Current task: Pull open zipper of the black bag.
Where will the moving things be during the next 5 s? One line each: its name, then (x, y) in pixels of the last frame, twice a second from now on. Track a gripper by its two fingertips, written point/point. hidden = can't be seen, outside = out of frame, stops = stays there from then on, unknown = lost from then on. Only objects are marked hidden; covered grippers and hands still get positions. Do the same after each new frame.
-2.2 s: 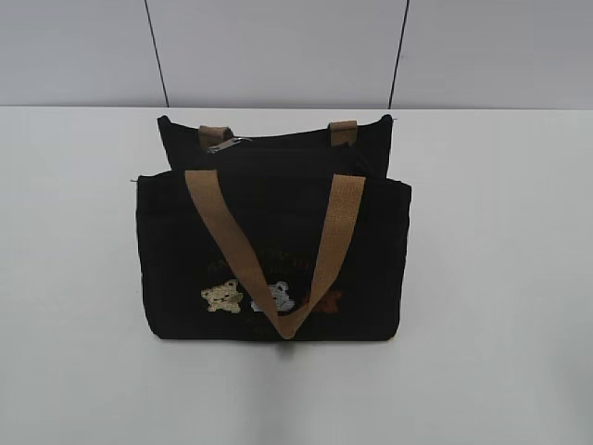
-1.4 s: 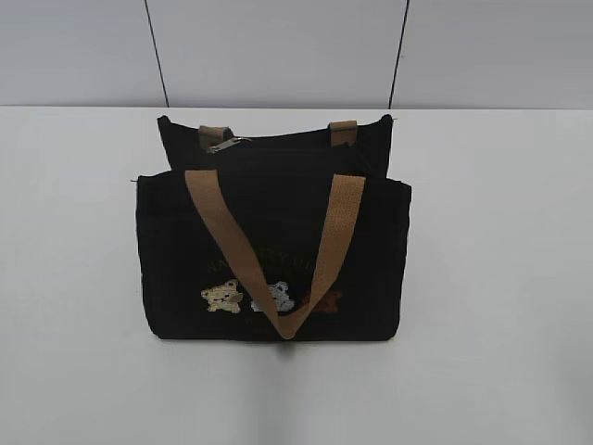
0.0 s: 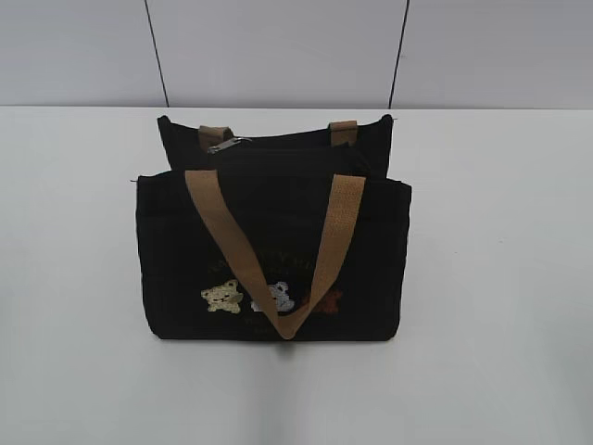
robot's left gripper: outside outside (56, 66)/(68, 92) (133, 106)/(134, 133) (170, 128)/(170, 154) (172, 141)/(172, 145) stops
robot's right gripper: outside outside outside outside (265, 26)/(275, 1) (219, 100)/(223, 72) (216, 110)/(219, 83) (210, 121)/(208, 104) (207, 146)/(205, 129) (216, 159)/(213, 141) (219, 151)/(219, 150)

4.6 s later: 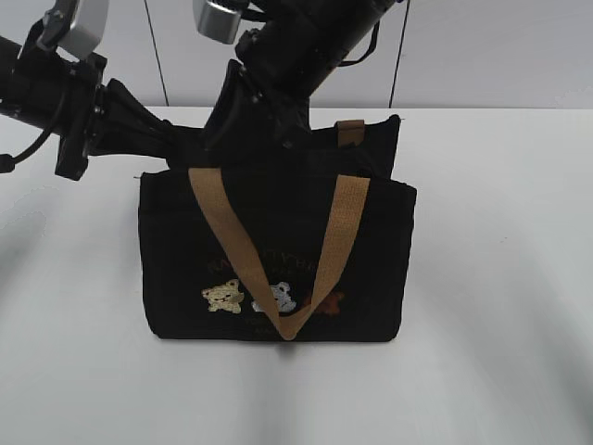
black tote bag with brown straps: (277, 234) (287, 228) (295, 224) (295, 229) (295, 229) (294, 230) (294, 231) (295, 229) (301, 222) (301, 217) (297, 215)
robot's right gripper: (218, 159)/(215, 141) (220, 151)/(219, 150) (251, 134)/(251, 134) (293, 130)/(293, 130) (247, 114)/(242, 92) (242, 160)/(232, 137) (247, 167)/(238, 147) (251, 159)/(249, 153) (258, 147)/(259, 144) (306, 112)/(306, 112) (370, 108)/(370, 108)

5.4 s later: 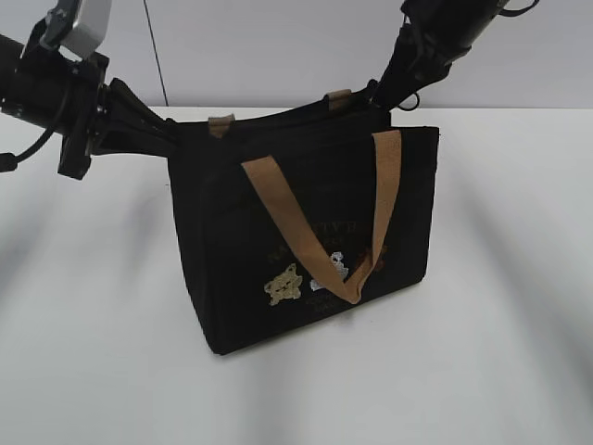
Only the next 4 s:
robot's left gripper: (174, 141)/(173, 145) (141, 84)/(158, 108) outside/(7, 47) outside outside stops
robot's right gripper: (387, 105)/(387, 105) (371, 73)/(382, 55) outside outside outside outside stops

